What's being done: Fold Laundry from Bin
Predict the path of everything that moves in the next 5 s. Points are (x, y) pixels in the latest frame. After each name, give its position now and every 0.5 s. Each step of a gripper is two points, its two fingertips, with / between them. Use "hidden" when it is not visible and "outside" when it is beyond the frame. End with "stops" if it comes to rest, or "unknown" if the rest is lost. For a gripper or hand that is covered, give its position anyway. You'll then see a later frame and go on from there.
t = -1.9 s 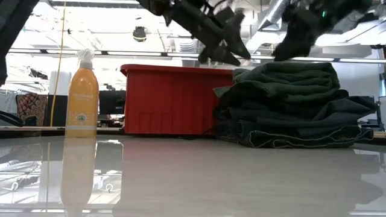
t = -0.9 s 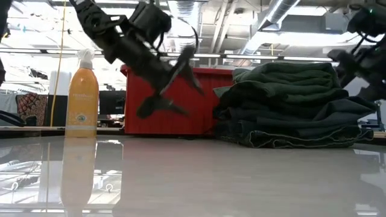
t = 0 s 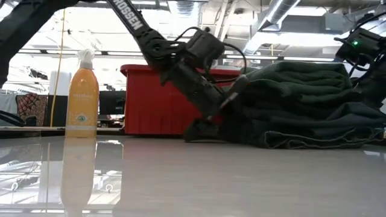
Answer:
stack of folded dark clothes: (303, 107) (303, 107) (301, 106) (308, 93) (305, 51) (288, 25) (284, 22) (281, 19) (268, 16) (240, 13) (220, 23)
robot's left gripper: (237, 136)/(254, 122) (246, 135)/(259, 124) (258, 121)/(259, 120) (269, 105)/(270, 104) (268, 60)/(269, 59) (259, 29)/(259, 27) (250, 30)/(251, 28) (256, 27)/(257, 25) outside outside (208, 28)/(208, 27)
robot's right gripper: (321, 126)/(341, 139) (320, 136)/(326, 140) (312, 132)/(317, 136) (312, 116)/(316, 120) (304, 74)/(307, 79) (291, 40)/(293, 44) (278, 36)/(280, 40) (287, 30)/(288, 35) (288, 8)/(289, 13) outside (219, 27)/(220, 30)

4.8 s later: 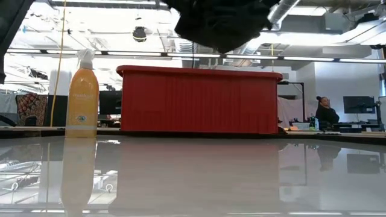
stack of folded dark clothes: (223, 11) (215, 41) (207, 71) (203, 89) hidden hidden hidden hidden hidden hidden hidden
robot's left gripper: (219, 17)/(219, 16) (193, 46)/(193, 46) (188, 82)/(188, 82) (178, 106)/(179, 106) (159, 108)/(165, 109) (154, 84)/(161, 85) (185, 35)/(190, 28) outside outside (150, 30)/(151, 22) (138, 33)/(138, 28)
robot's right gripper: (229, 15)/(231, 18) (208, 47)/(210, 50) (205, 83)/(207, 84) (210, 109)/(212, 110) (217, 108)/(225, 112) (222, 75)/(231, 80) (225, 42)/(232, 49) outside/(234, 8) outside/(249, 13) (263, 42)/(262, 61) (265, 54)/(263, 61)

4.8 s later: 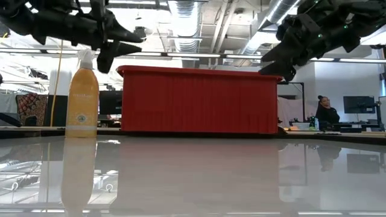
robot's left gripper: (146, 42)/(147, 35) (123, 32)/(123, 32) (120, 53)/(120, 53) (119, 45)/(119, 45) (111, 49)/(111, 49) (111, 60)/(111, 60) (112, 63)/(112, 63) stops
robot's right gripper: (262, 56)/(259, 70) (283, 61)/(282, 62) (289, 79)/(289, 79) (288, 69)/(288, 70) (294, 77)/(294, 77) stops

